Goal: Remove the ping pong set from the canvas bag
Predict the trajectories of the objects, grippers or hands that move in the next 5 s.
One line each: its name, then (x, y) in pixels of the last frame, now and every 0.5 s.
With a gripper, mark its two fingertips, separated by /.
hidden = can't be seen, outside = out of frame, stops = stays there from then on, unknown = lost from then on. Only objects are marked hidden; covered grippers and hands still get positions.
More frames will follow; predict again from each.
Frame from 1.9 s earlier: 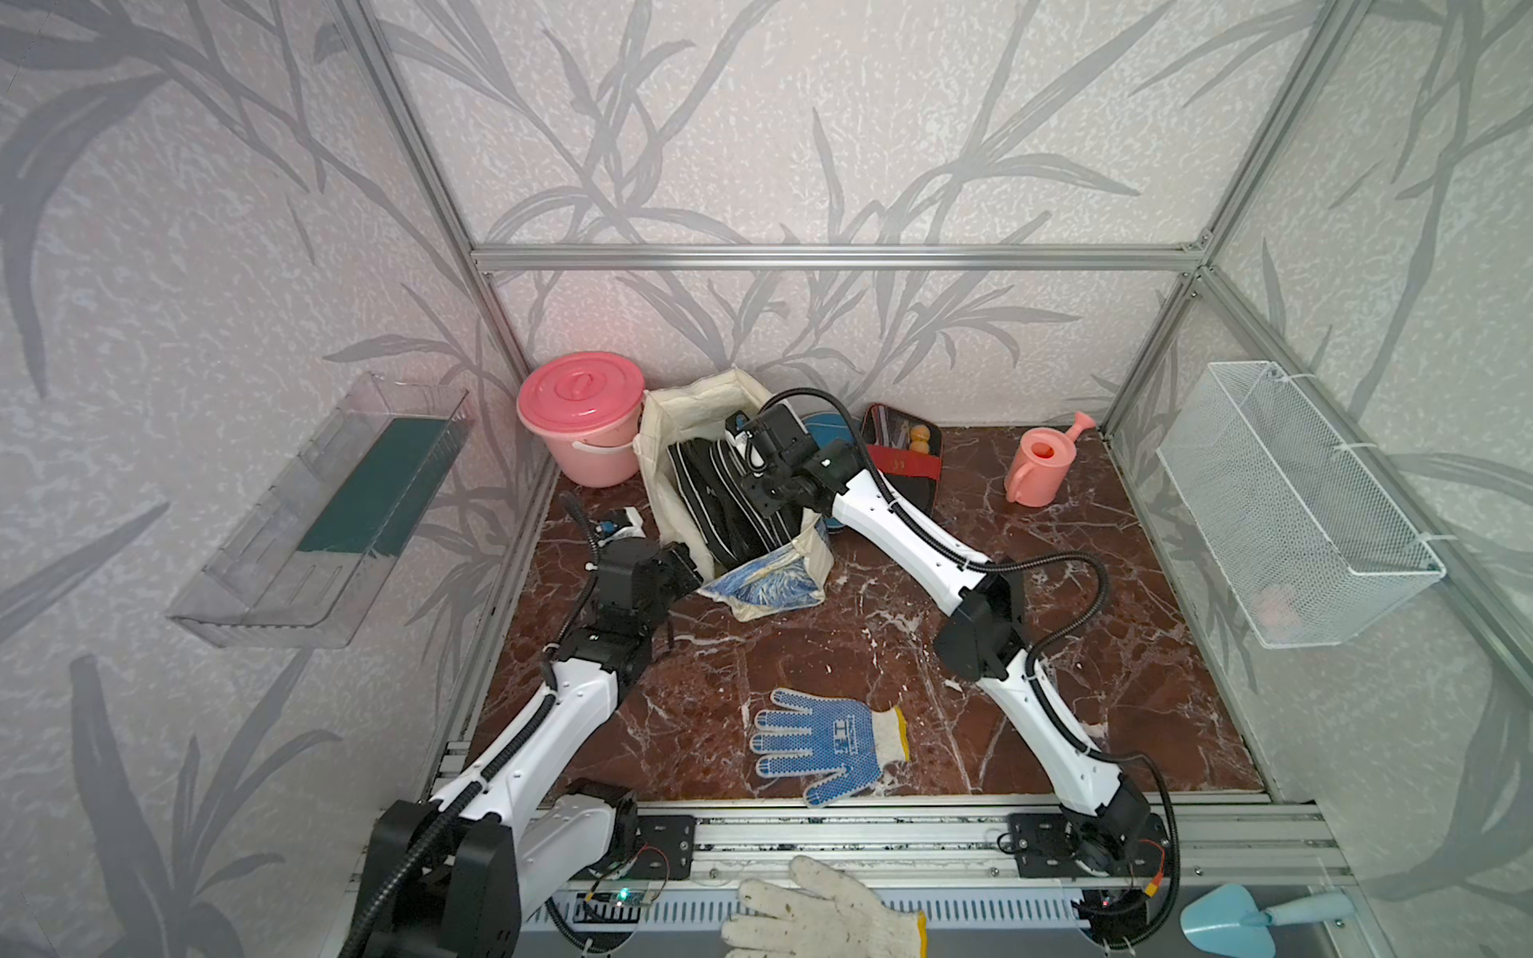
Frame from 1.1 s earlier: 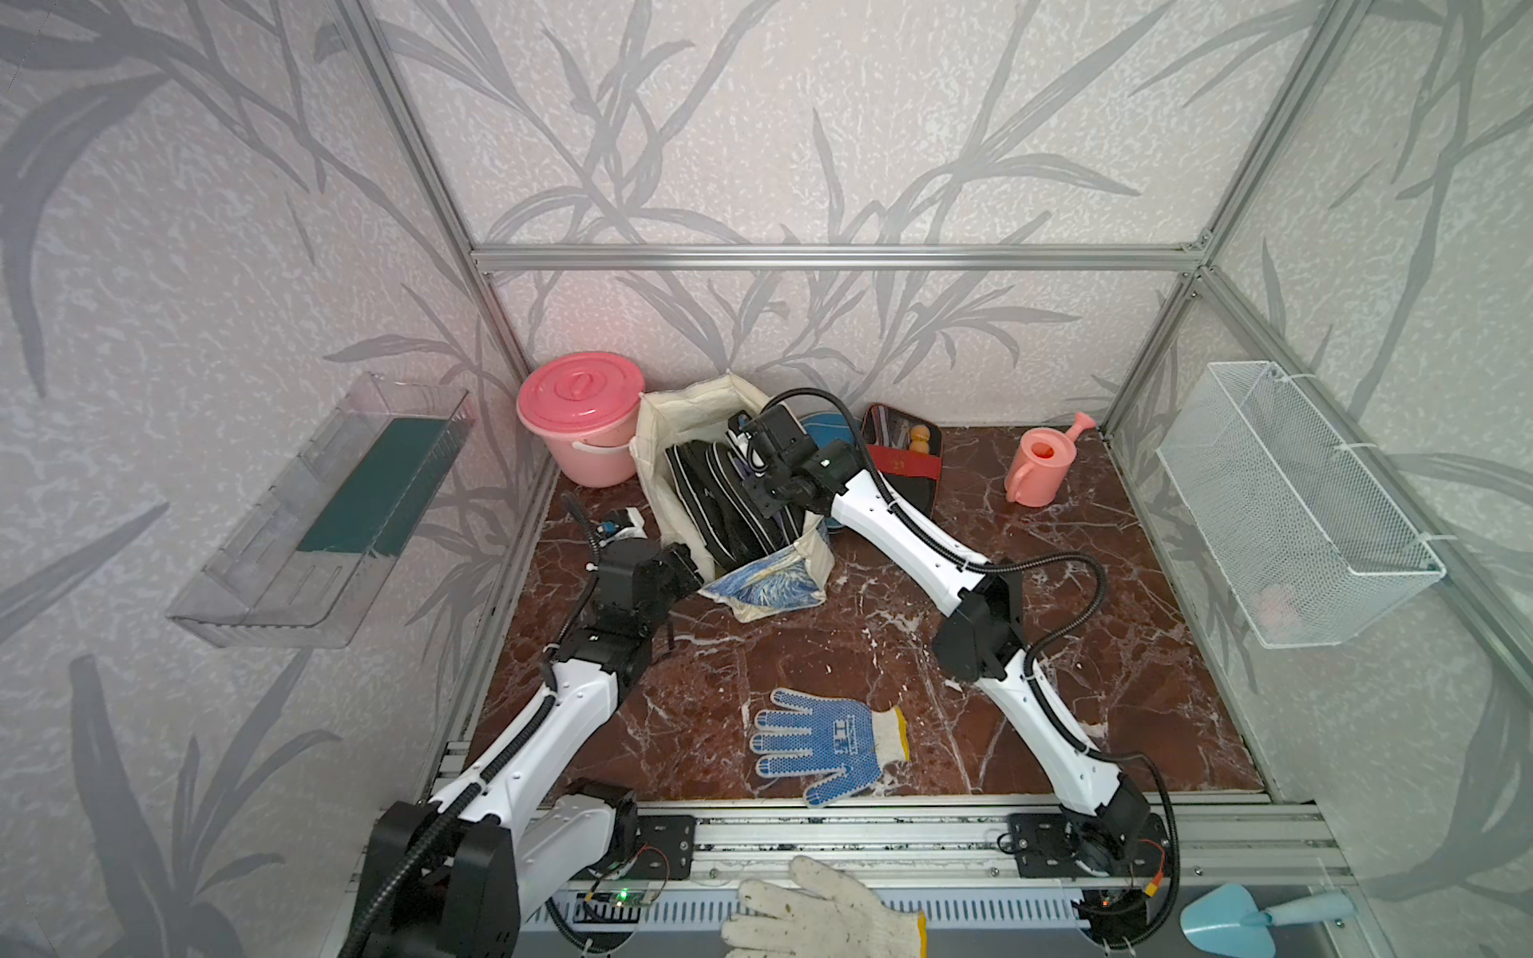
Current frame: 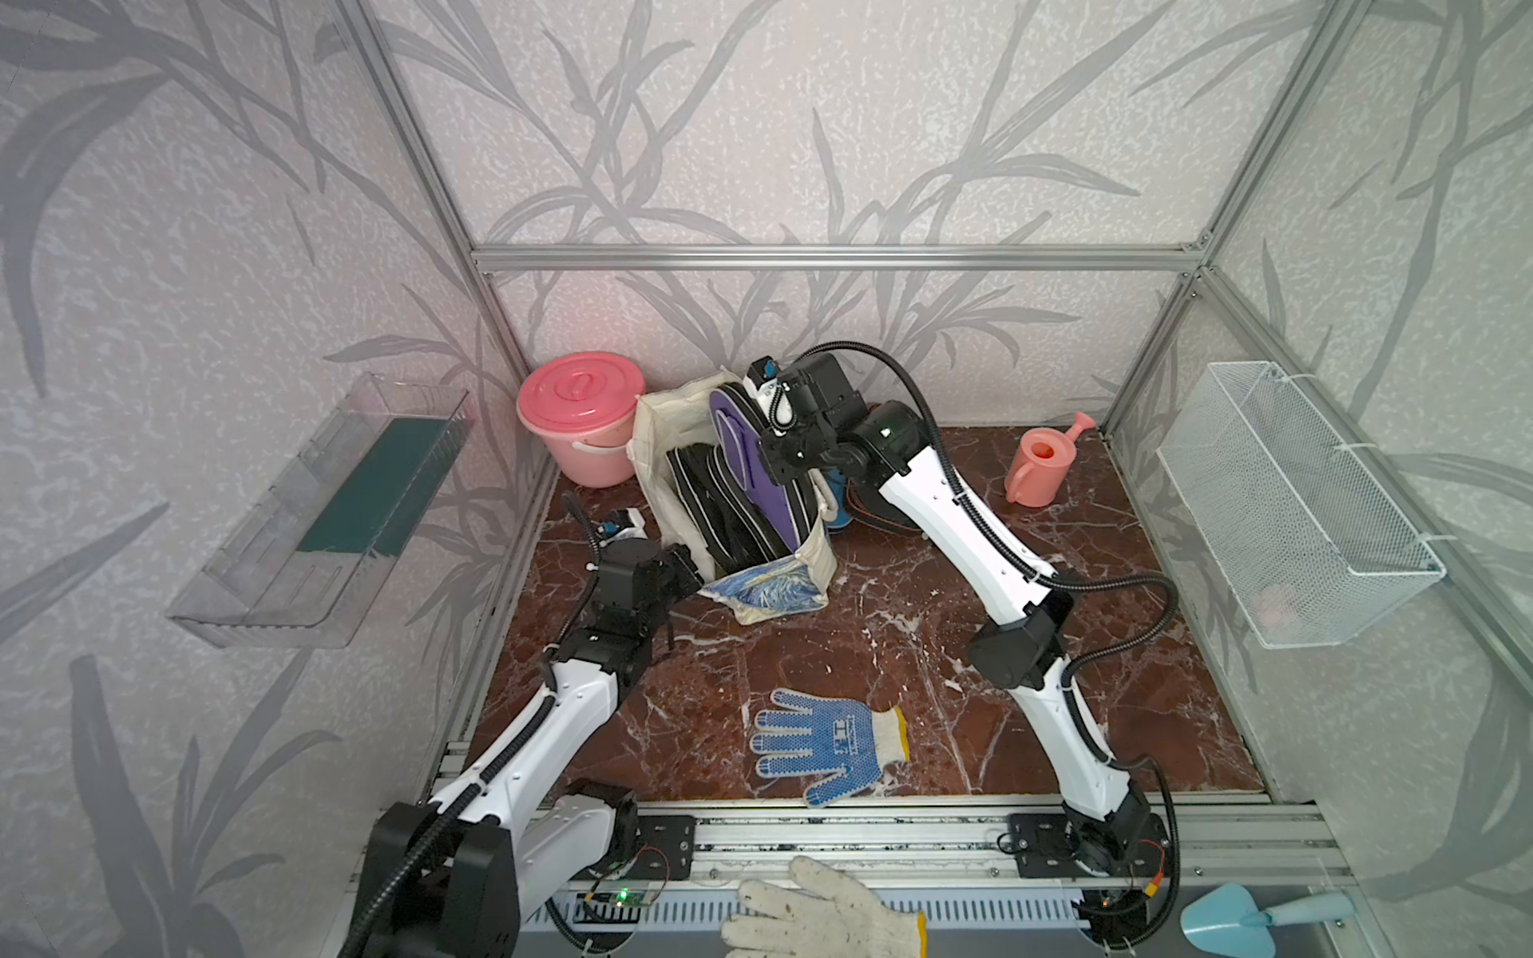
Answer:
purple paddle case: (759, 467) (755, 493) (757, 493) (757, 495) (757, 496) (757, 484) (759, 426) (848, 364) (943, 378) (930, 410) (932, 432)
robot's right gripper: (762, 448)/(768, 445) (753, 449)/(775, 437) (726, 478)/(752, 458) (726, 516)/(756, 492) (753, 503)/(756, 501) (757, 489)/(761, 486) (775, 428)/(779, 427) (886, 376)/(889, 376) (958, 388)/(960, 390) (939, 421)/(941, 424) (947, 453)/(948, 455)

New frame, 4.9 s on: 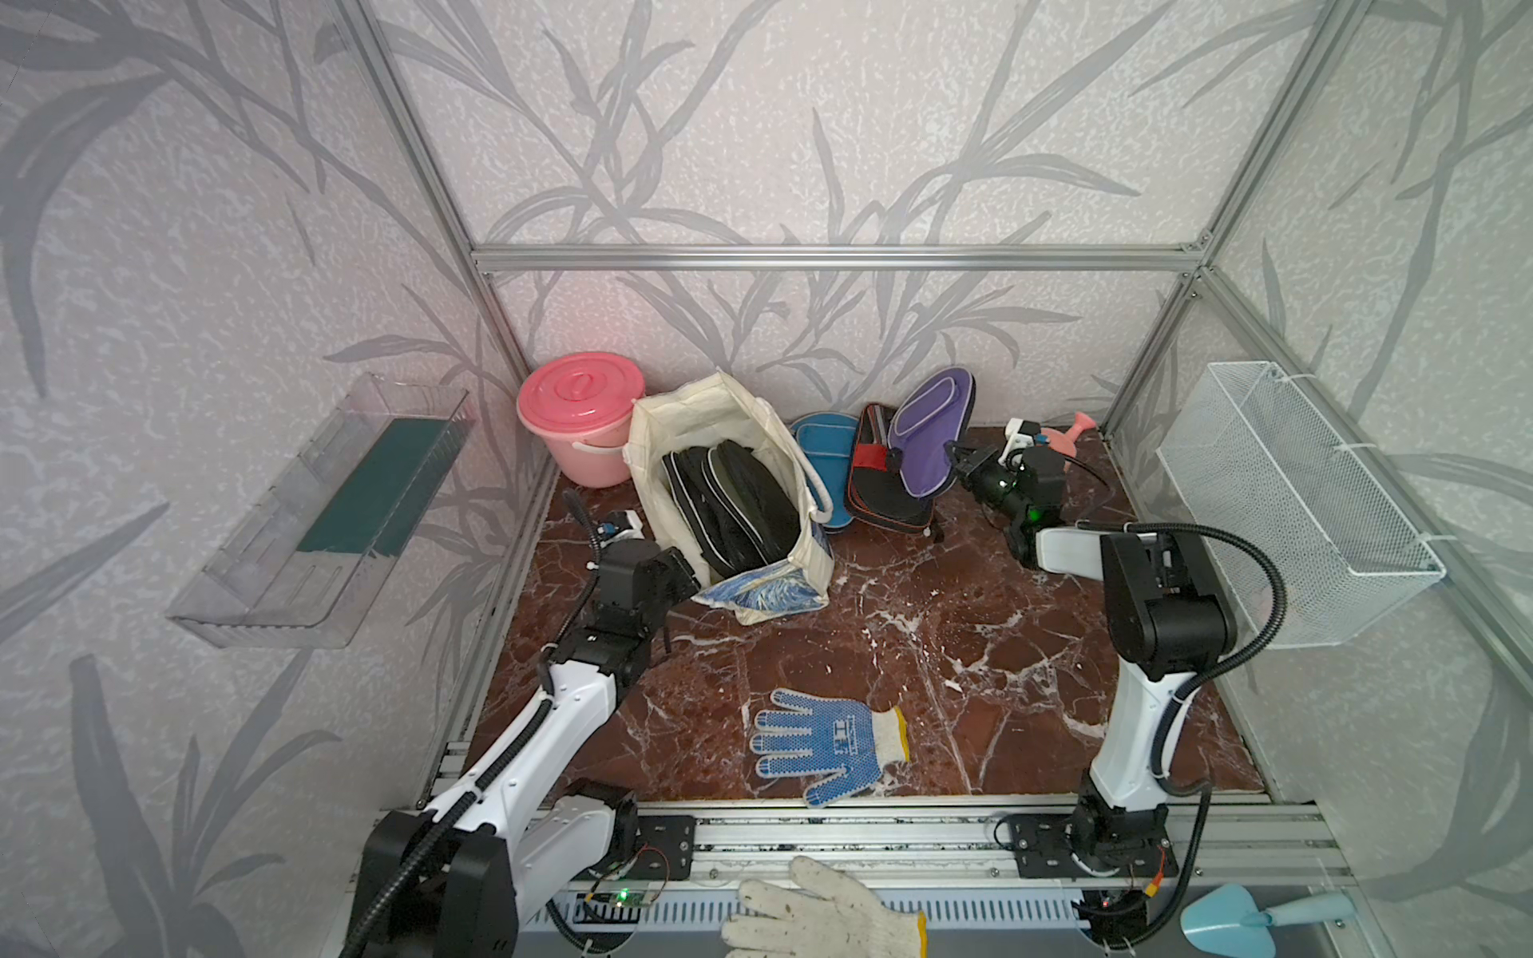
purple paddle case: (932, 429) (934, 443) (915, 460) (901, 467) stops
robot's right gripper: (944, 445)/(945, 447) (947, 473)/(948, 475) (921, 493)/(925, 497) (891, 500)/(916, 519) (885, 492)/(926, 511) (807, 431)/(859, 418) (715, 471)/(758, 438) (688, 505)/(722, 477) (738, 493)/(761, 480) (745, 493)/(771, 478) (735, 502)/(768, 478)

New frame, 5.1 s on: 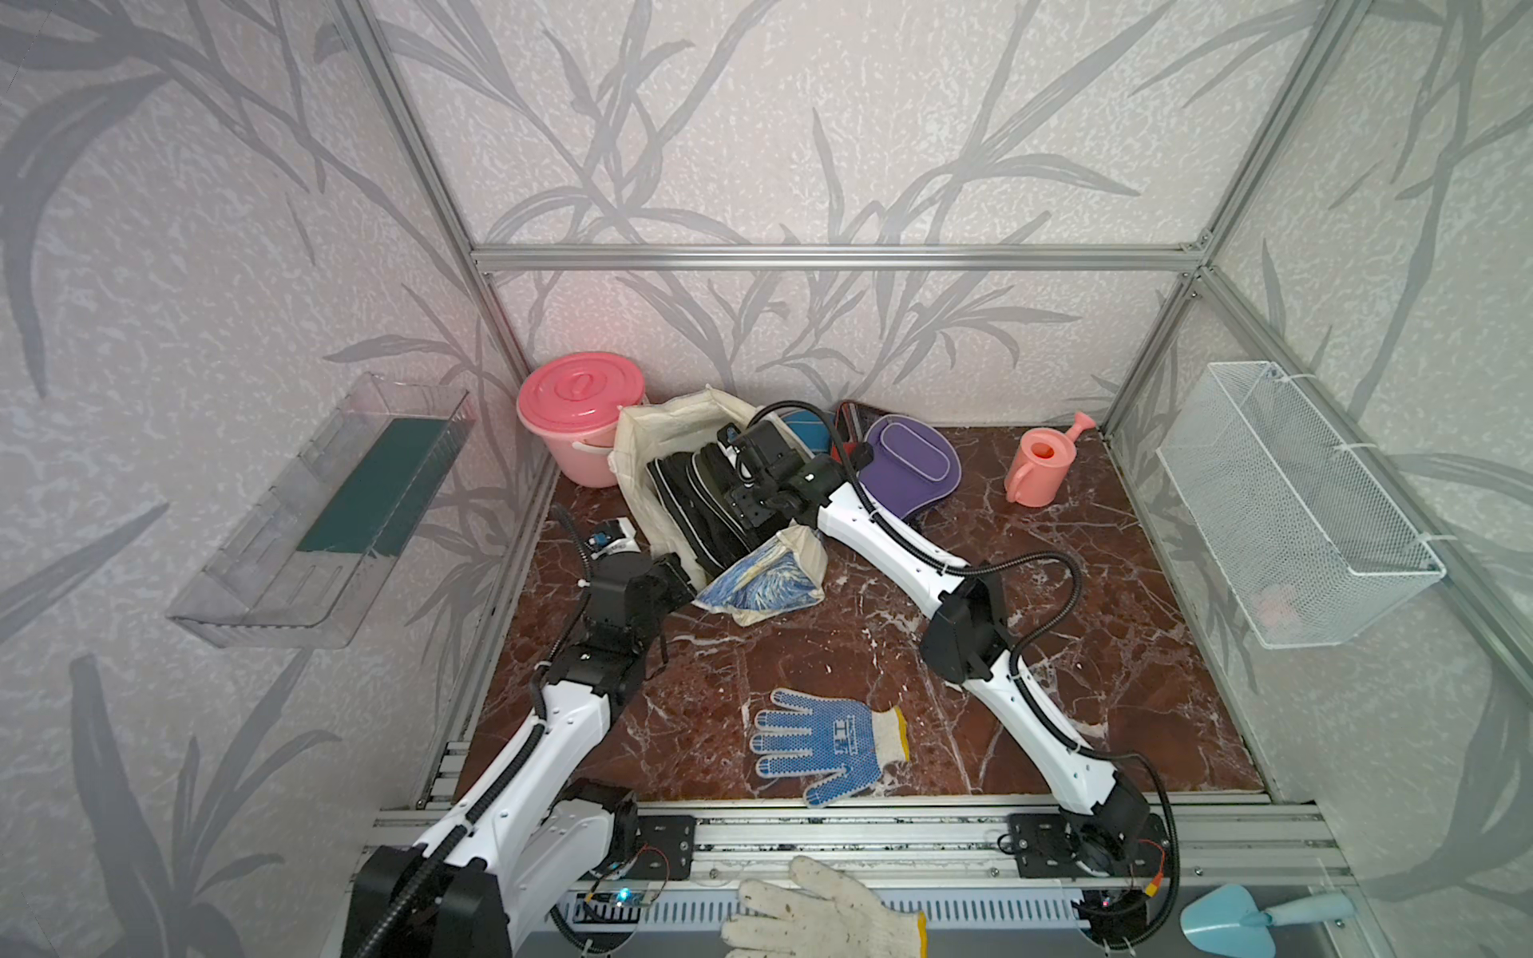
clear case with red paddle: (747, 493) (752, 496) (759, 489) (759, 489) (756, 486) (755, 482) (751, 481) (742, 476) (737, 462) (771, 429) (840, 396)
robot's left gripper: (680, 556)/(682, 555) (679, 556)/(681, 555) (678, 556)/(681, 555) (679, 558)/(681, 557) (684, 552)/(686, 551) (685, 549)/(687, 548) (671, 551)/(673, 550) (650, 557)/(653, 556) (647, 548)/(649, 547) (637, 547)/(639, 546) (631, 550)/(633, 548)
robot's right gripper: (735, 502)/(770, 476) (753, 483)/(758, 480) (756, 485)/(762, 481) (759, 490)/(766, 485) (758, 486)/(764, 482) (760, 475)/(767, 470) (759, 472)/(765, 468) (750, 467)/(757, 463) (748, 454)/(755, 450) (798, 403)/(804, 402) (876, 375)/(880, 379)

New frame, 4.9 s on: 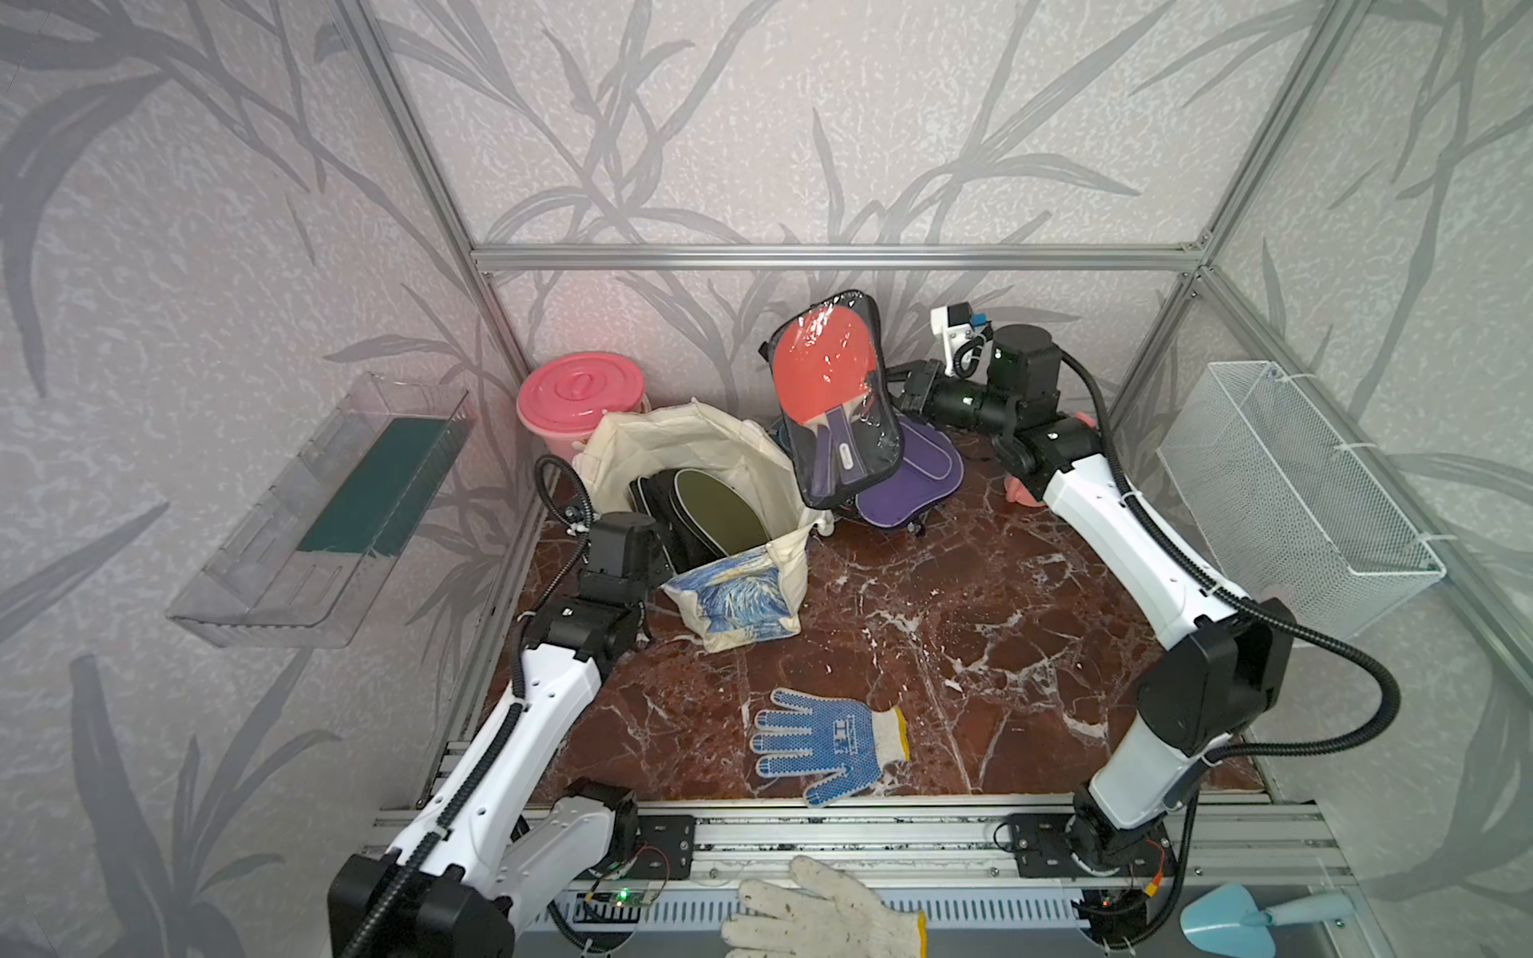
clear case with red paddle: (833, 398) (879, 393) (917, 409) (941, 430) (941, 451) (941, 458) (945, 471) (951, 492) stops
robot's right gripper: (868, 376)/(872, 379) (916, 363)/(918, 368) (955, 378)/(956, 383) (969, 426)/(971, 430) (967, 447)/(970, 451) (962, 450)/(976, 468) (969, 453)/(989, 473) (989, 446)/(1021, 466) (901, 414)/(954, 413) (758, 509)/(806, 476) (776, 521)/(780, 519)

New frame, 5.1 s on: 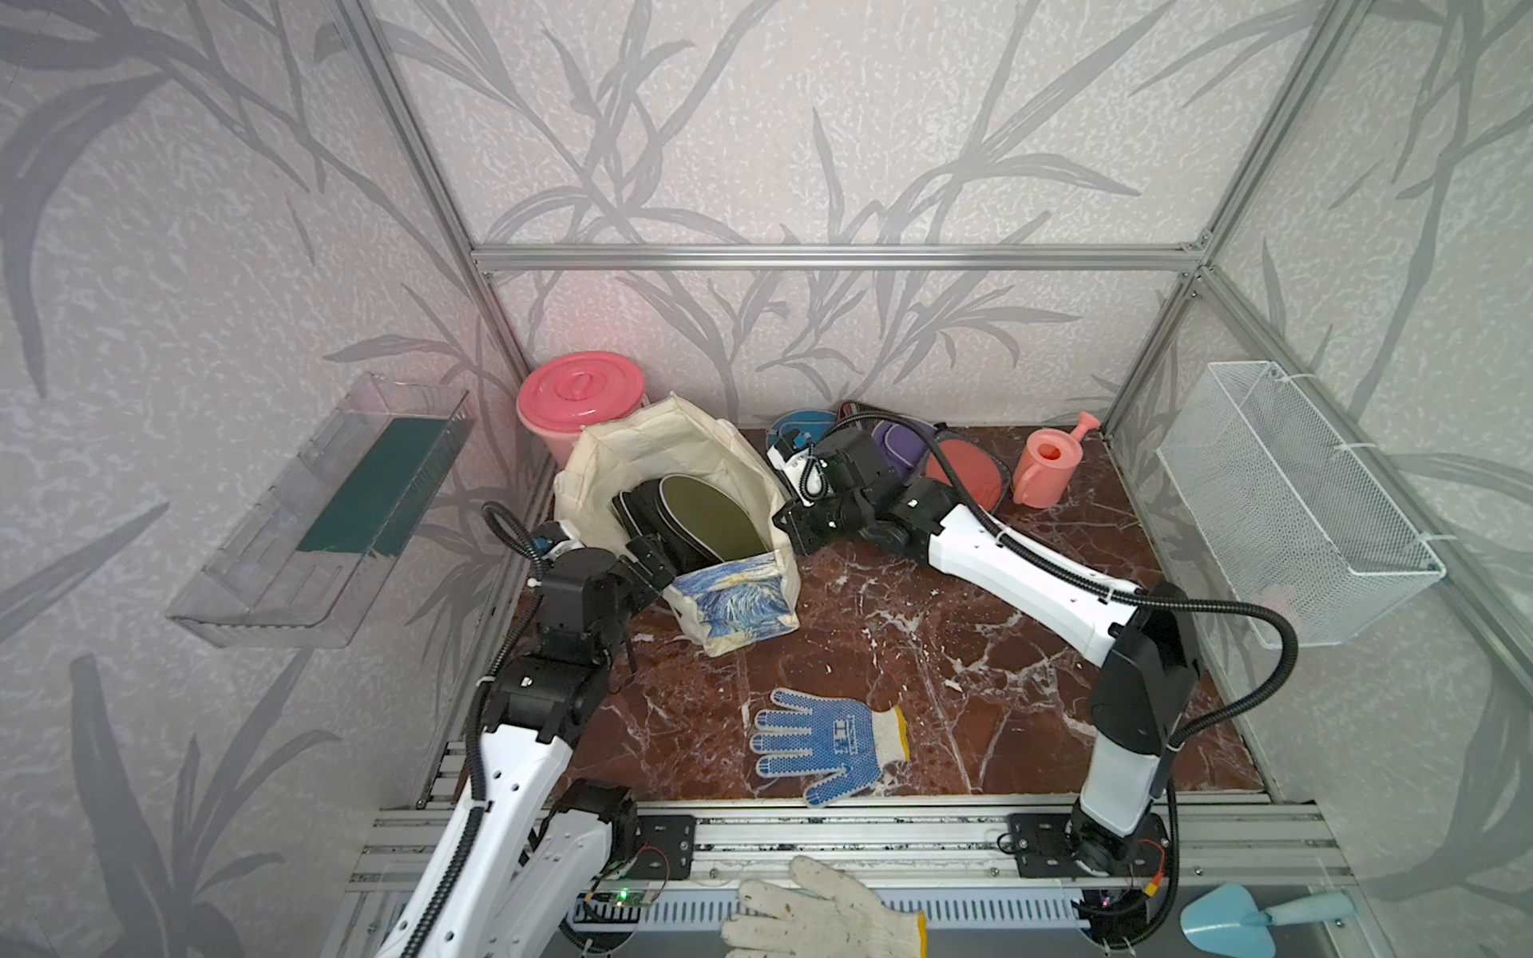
robot's left gripper: (611, 577)/(660, 538) (666, 586)/(666, 585) (672, 613)/(672, 613) (659, 618)/(659, 618) (658, 614)/(658, 614) (658, 614)/(658, 614) (657, 613)/(657, 613) (657, 610)/(657, 610) (657, 605)/(657, 605) (657, 605)/(657, 605) (653, 589)/(653, 589)
robot's right gripper: (776, 520)/(779, 518) (785, 532)/(788, 530) (800, 562)/(803, 560) (761, 554)/(805, 509) (694, 571)/(721, 519) (679, 563)/(697, 529) (701, 553)/(716, 525) (703, 558)/(714, 536) (707, 546)/(717, 528) (713, 533)/(715, 530) (723, 506)/(726, 504)

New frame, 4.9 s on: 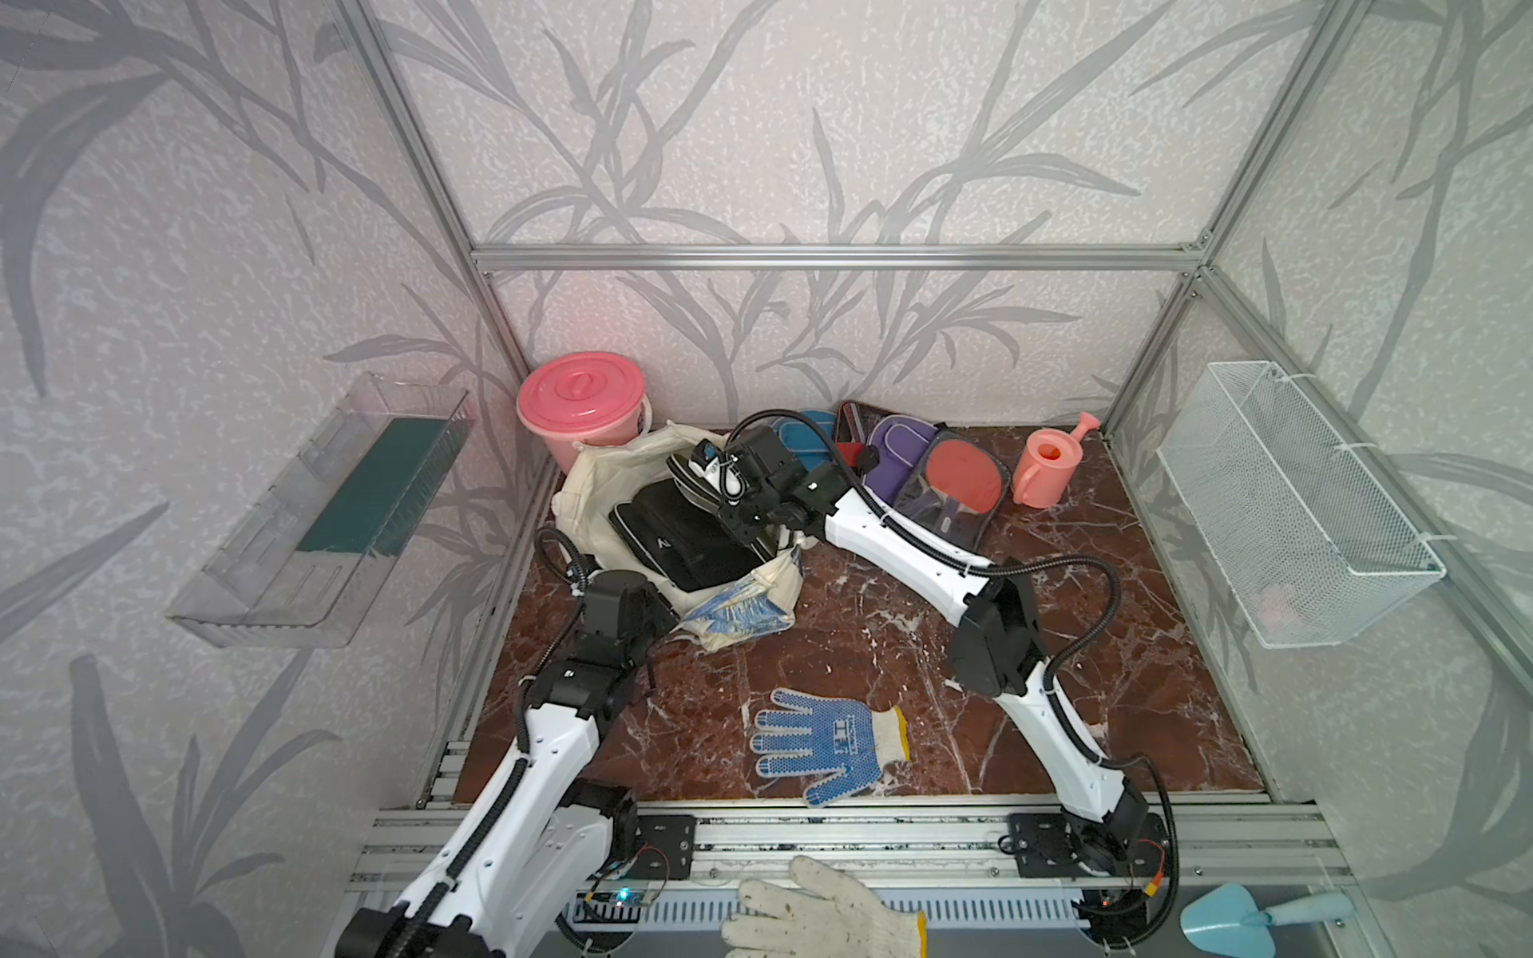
olive green paddle case: (726, 505) (731, 489) (740, 453) (797, 433) (875, 473) (877, 532) (857, 569) (846, 595) (840, 605) stops
robot's left gripper: (655, 595)/(655, 595) (650, 579)/(650, 579) (651, 573)/(651, 573) (638, 579)/(638, 579) stops
robot's right gripper: (722, 511)/(725, 509) (732, 493)/(735, 491) (758, 439)/(761, 438) (839, 400)/(841, 400) (905, 456)/(908, 456) (889, 528)/(892, 528) (879, 559)/(881, 560) (891, 595)/(894, 596) (881, 616)/(884, 617) (869, 601)/(880, 606) (846, 561)/(890, 563)

